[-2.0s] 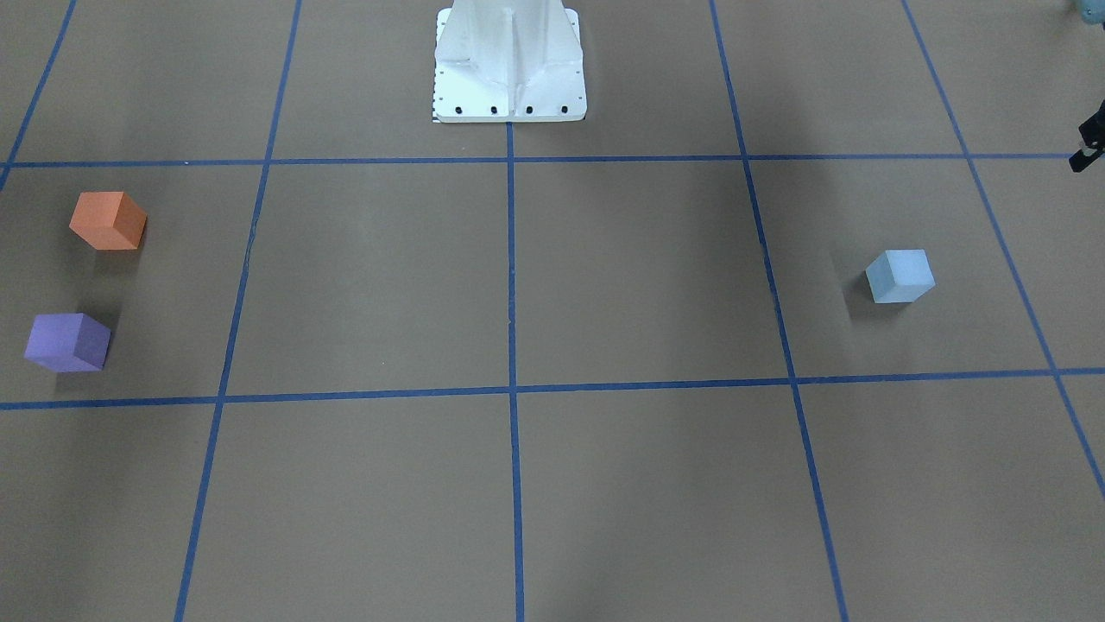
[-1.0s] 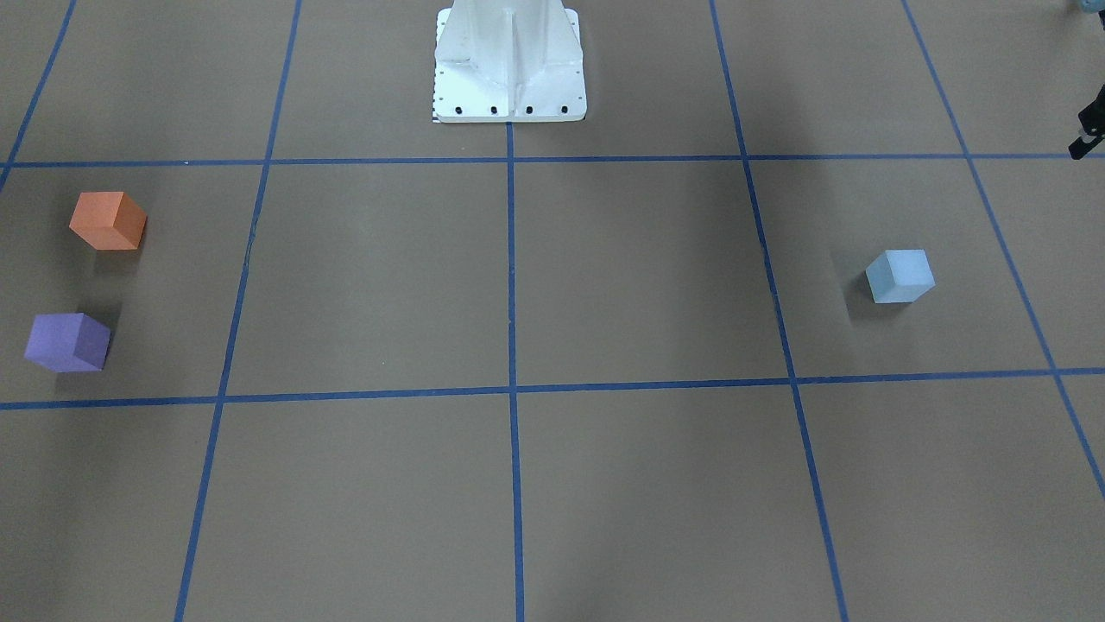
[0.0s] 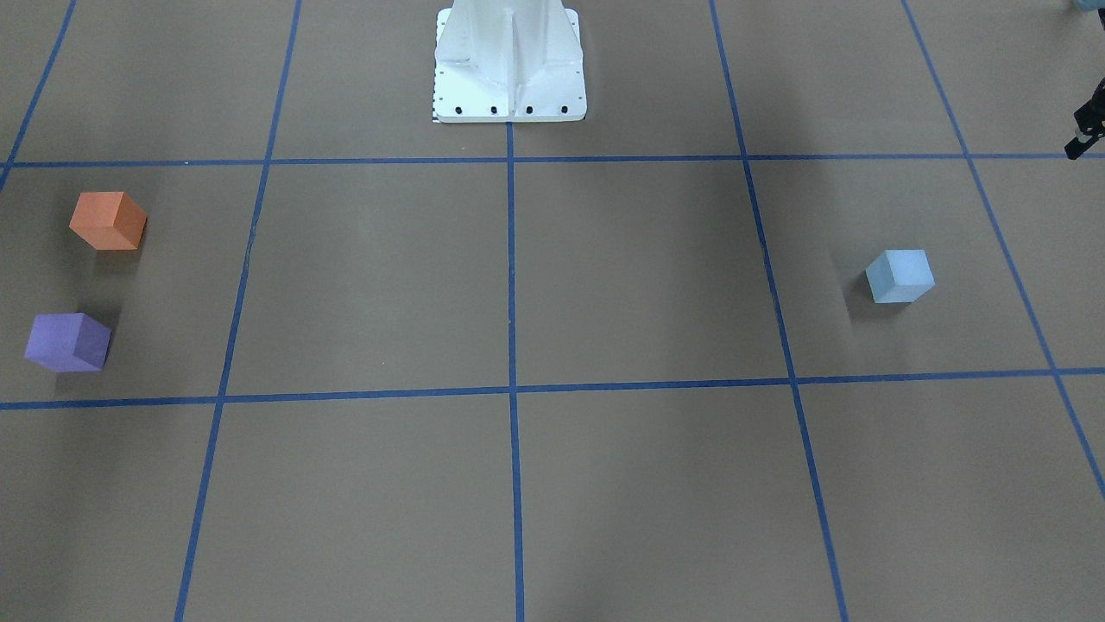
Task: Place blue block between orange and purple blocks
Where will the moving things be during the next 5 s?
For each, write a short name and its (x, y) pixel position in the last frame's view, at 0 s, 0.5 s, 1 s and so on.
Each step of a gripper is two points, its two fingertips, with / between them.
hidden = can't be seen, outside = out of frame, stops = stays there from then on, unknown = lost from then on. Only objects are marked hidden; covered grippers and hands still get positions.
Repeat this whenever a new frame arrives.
light blue block: (900, 276) (900, 276) (900, 276) (900, 276) (900, 276) (900, 276) (900, 276) (875, 275) (789, 269) (703, 264) (563, 270)
robot's left gripper: outside/(1071, 156) outside/(1059, 161) (1058, 197)/(994, 196) (991, 248)/(928, 249) (960, 275)/(900, 277) (950, 282)/(891, 285) (932, 275)/(875, 277) (921, 272)/(866, 273) (900, 275)/(863, 275) (754, 263)/(718, 263) (548, 252)/(509, 252)
robot's right gripper: outside outside outside outside outside outside outside outside outside outside (25, 257)/outside

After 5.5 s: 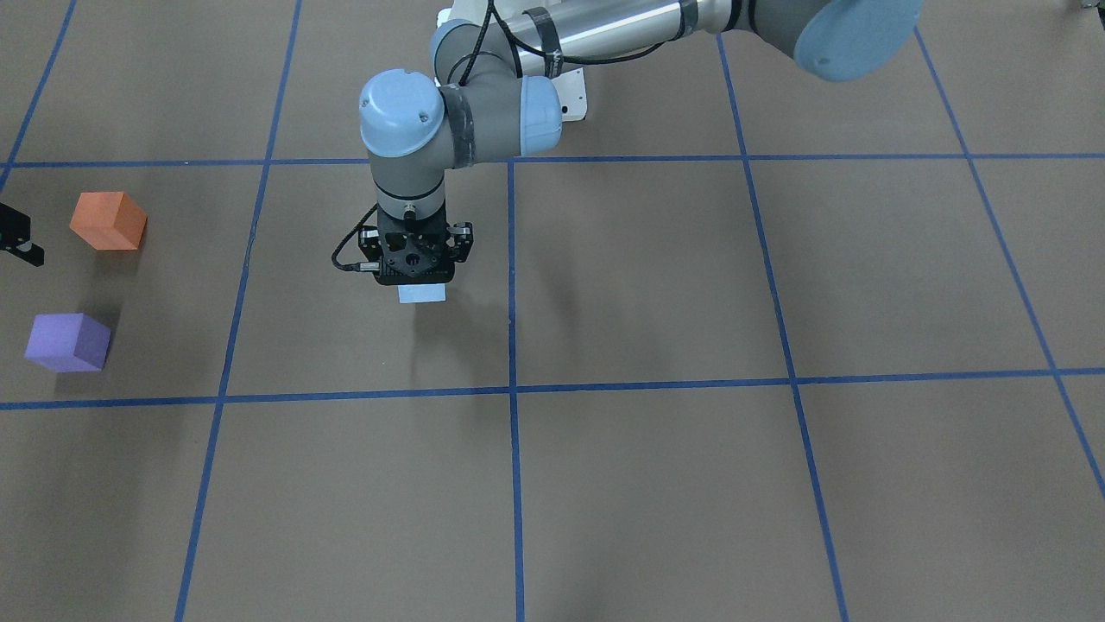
light blue block: (421, 278) (411, 277) (404, 276) (404, 276) (404, 276) (404, 276) (404, 276) (404, 276) (404, 276) (337, 279) (177, 265)
robot's left gripper: (444, 271)/(404, 272) (425, 267)/(386, 267) (431, 267)/(370, 266) (512, 262)/(443, 264) (661, 253)/(593, 253) (683, 251)/(615, 253) stops
robot's right gripper: (40, 260)/outside (51, 257)/outside (69, 257)/outside (179, 266)/(113, 283) (374, 255)/(316, 262) (437, 241)/(381, 245) (430, 259)/(374, 261) (435, 274)/(377, 280) (433, 282)/(379, 292) (376, 285)/(336, 292) (186, 270)/(142, 274)

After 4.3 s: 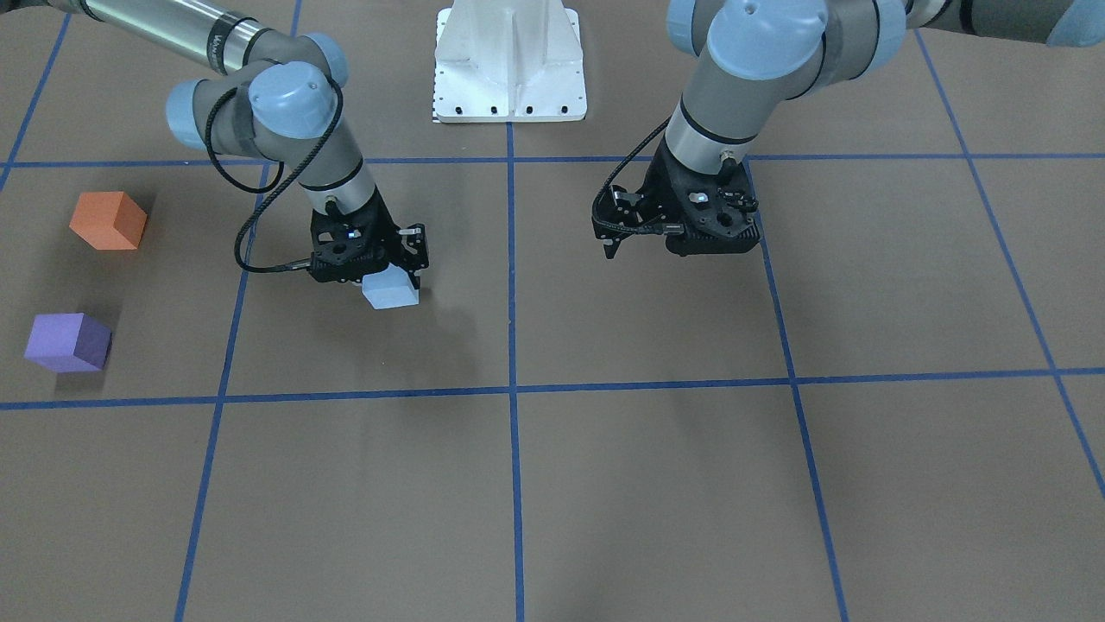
light blue block: (390, 283) (230, 269) (76, 256) (82, 263) (87, 270) (92, 275) stops
robot's right gripper: (414, 287)/(375, 294) (250, 274)/(207, 279) (112, 263)/(70, 265) (102, 281)/(61, 280) (113, 287)/(73, 286) (122, 283)/(82, 282) (121, 286)/(81, 286) (121, 291)/(80, 291) (132, 285)/(77, 287) (116, 259)/(54, 265) (10, 237)/outside

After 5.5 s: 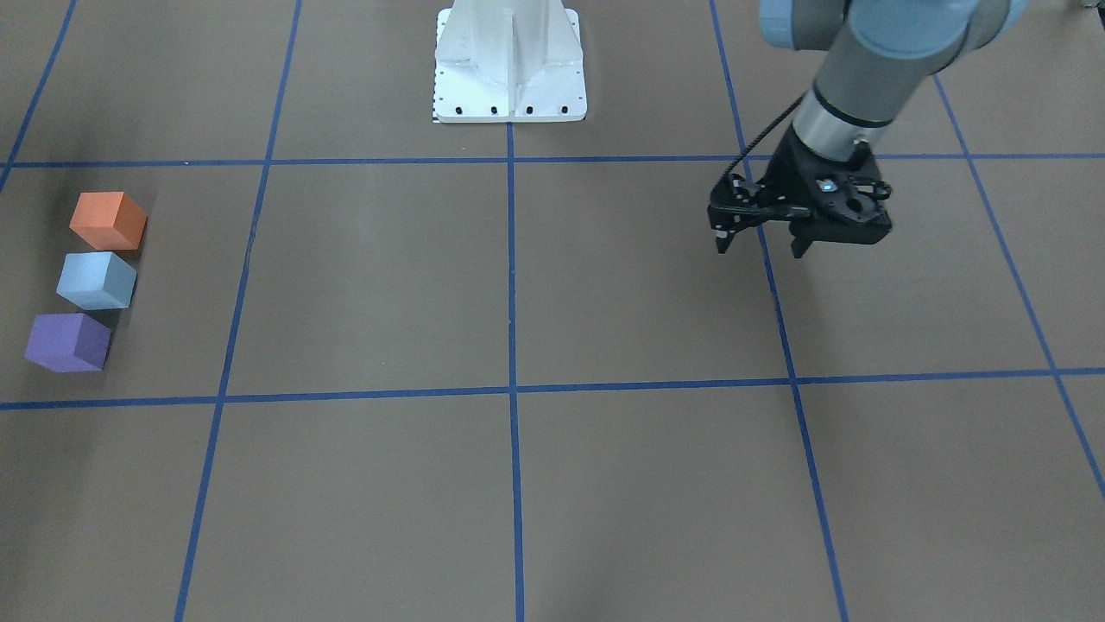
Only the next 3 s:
robot's left gripper: (794, 253)/(725, 248) (1071, 257)/(996, 242) outside outside outside stops

